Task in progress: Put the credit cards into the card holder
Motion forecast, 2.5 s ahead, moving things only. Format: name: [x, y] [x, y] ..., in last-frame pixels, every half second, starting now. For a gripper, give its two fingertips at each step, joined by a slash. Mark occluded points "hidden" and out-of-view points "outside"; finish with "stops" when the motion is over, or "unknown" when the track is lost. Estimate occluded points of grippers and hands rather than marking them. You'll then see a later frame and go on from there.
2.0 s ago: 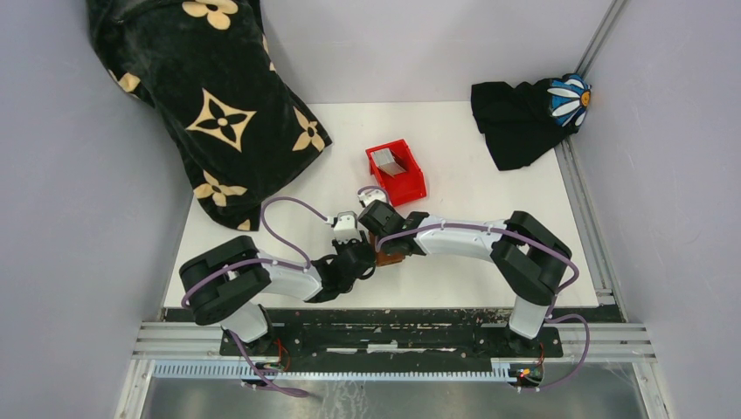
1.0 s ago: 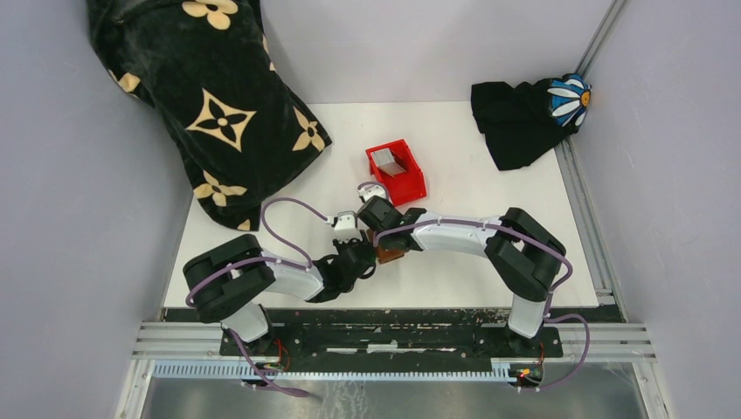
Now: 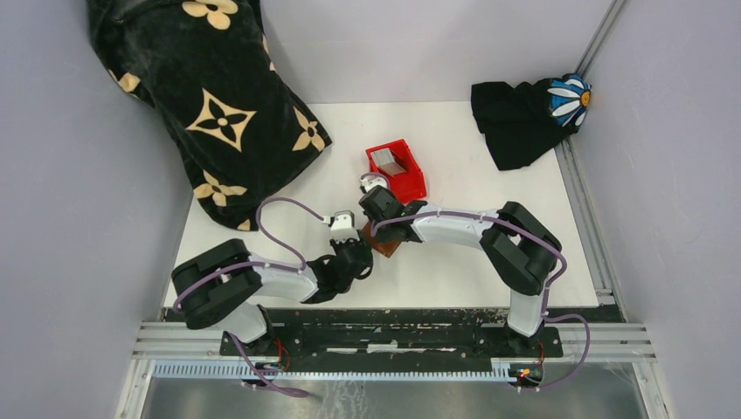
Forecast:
robot's left gripper: [362, 244]/[369, 243] [358, 246]/[362, 245] [364, 243]/[368, 243] [369, 234]/[373, 233] [369, 230]/[375, 228] [342, 216]/[366, 212]
robot's right gripper: [379, 235]/[383, 233] [386, 226]/[394, 223] [409, 224]/[410, 223] [406, 228]/[406, 228] [409, 234]/[413, 233] [428, 205]/[442, 202]

